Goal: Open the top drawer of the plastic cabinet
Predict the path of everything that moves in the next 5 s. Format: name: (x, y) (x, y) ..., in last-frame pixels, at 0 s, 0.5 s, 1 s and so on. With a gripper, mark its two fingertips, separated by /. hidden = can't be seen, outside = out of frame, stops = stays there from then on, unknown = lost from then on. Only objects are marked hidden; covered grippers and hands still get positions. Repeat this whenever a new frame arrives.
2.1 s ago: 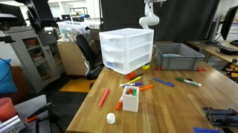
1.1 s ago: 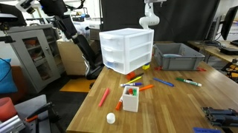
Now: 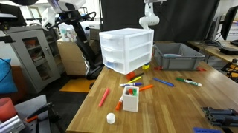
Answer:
gripper: (88, 44)/(84, 36) (91, 43)/(91, 32) (92, 42)/(92, 31) (96, 34)/(98, 22) (112, 25)/(115, 10) (111, 25)/(114, 11) (103, 23)/(106, 9) (97, 30)/(100, 16) (94, 34)/(99, 21) (93, 42)/(98, 30) (100, 41)/(105, 28)

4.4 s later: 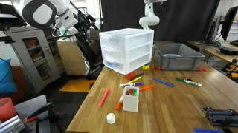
gripper: (91, 41)/(97, 29) (100, 40)/(105, 28) (98, 42)/(103, 30) (101, 41)/(106, 29) (101, 39)/(105, 28) (97, 41)/(103, 30) (99, 44)/(103, 35) (103, 43)/(107, 35) (104, 43)/(107, 36) (106, 39)/(108, 36) (107, 39)/(108, 36)

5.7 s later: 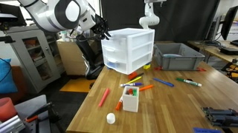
gripper: (108, 39)/(109, 36) (105, 38)/(106, 36) (102, 37)/(103, 34) (103, 39)/(106, 33) (104, 42)/(110, 30) (106, 39)/(112, 27) (102, 40)/(107, 28) (104, 39)/(109, 28) (105, 41)/(108, 33) (106, 38)/(107, 35) (107, 38)/(107, 36)

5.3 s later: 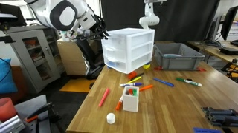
translucent plastic drawer: (128, 40) (127, 40) (126, 40) (126, 40) (124, 40) (123, 40) (123, 40) (122, 40) (120, 40) (118, 41) (117, 41)
red toy block: (132, 75) (131, 75) (131, 75) (130, 75) (129, 75) stops
gripper: (107, 38)/(108, 36) (106, 38)/(107, 35) (106, 38)/(107, 35) (104, 37)/(105, 35) (102, 38)/(102, 35) (100, 38)/(101, 35) (100, 38)/(101, 36) (99, 38)/(100, 36) (98, 38)/(99, 36) (94, 40)/(95, 37) (84, 46)/(85, 43)

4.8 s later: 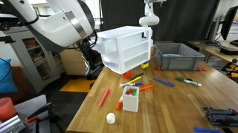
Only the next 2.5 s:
gripper: (88, 42)/(89, 40) (82, 47)/(83, 44) (82, 43)/(82, 41) (81, 38)/(82, 33) (82, 35)/(82, 22) (82, 34)/(82, 20)

